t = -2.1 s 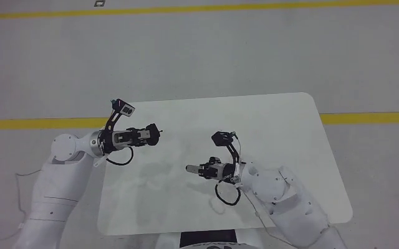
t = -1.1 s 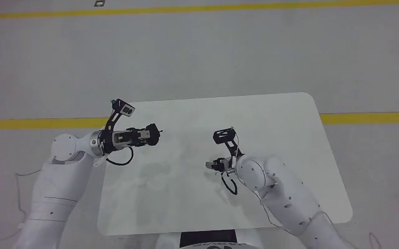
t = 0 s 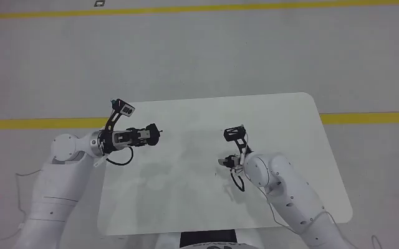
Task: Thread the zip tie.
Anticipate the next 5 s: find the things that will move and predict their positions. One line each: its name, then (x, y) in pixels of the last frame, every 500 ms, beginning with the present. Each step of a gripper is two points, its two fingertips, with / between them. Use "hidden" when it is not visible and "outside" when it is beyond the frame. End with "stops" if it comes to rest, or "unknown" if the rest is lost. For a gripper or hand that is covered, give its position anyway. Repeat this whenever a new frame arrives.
black zip tie: hidden hidden hidden hidden hidden hidden hidden hidden (228, 147) (230, 133) (232, 123)
right gripper: (219, 161)/(228, 163) (228, 164)/(233, 164) (231, 164)/(235, 164) (231, 164)/(234, 164) (230, 166)/(232, 166) (229, 166)/(231, 166) (228, 160)/(230, 161) (227, 155)/(229, 155) (228, 146)/(230, 146) (231, 132)/(232, 132) (233, 123)/(234, 122)

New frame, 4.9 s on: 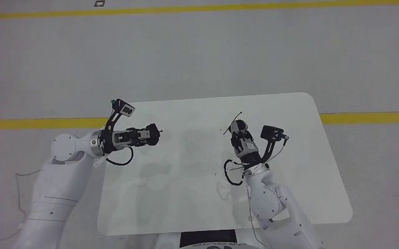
black zip tie: (160, 132) (172, 133) (187, 135) (195, 134) (198, 133) stops
black zip tie: (232, 123) (227, 120) (221, 118) (214, 120) (209, 121) (208, 122) (207, 123) stops
left gripper: (159, 131)/(158, 134) (171, 133)/(170, 135) (186, 135)/(185, 138) (195, 134)/(194, 136) (198, 133)/(197, 136) stops
right gripper: (233, 123)/(234, 122) (228, 120)/(230, 119) (221, 119)/(223, 118) (213, 121)/(215, 120) (209, 122)/(211, 121) (208, 123)/(209, 122) (206, 123)/(208, 123) stops

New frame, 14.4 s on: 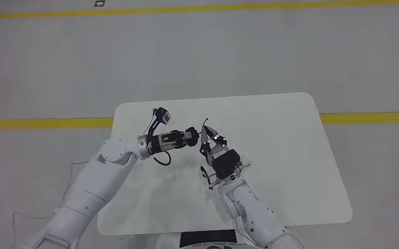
black zip tie: (198, 134) (199, 134) (199, 133) (199, 133) (199, 133) (199, 133) (198, 137) (194, 139) (188, 136) stops
black zip tie: (203, 126) (203, 126) (203, 126) (205, 125) (205, 124) (205, 124) (205, 124) (205, 124) (205, 124) (201, 125) (194, 128)
left gripper: (198, 134)/(197, 136) (199, 134)/(197, 136) (199, 133)/(198, 136) (199, 133)/(198, 136) (199, 133)/(198, 136) (199, 133)/(198, 136) (198, 137)/(197, 139) (194, 139)/(193, 141) (187, 136)/(186, 139) stops
right gripper: (203, 126)/(204, 126) (203, 126)/(204, 126) (203, 126)/(204, 126) (204, 125)/(206, 125) (204, 125)/(206, 124) (204, 125)/(206, 124) (204, 125)/(206, 124) (204, 125)/(206, 124) (204, 125)/(206, 124) (201, 126)/(203, 126) (194, 129)/(196, 128)

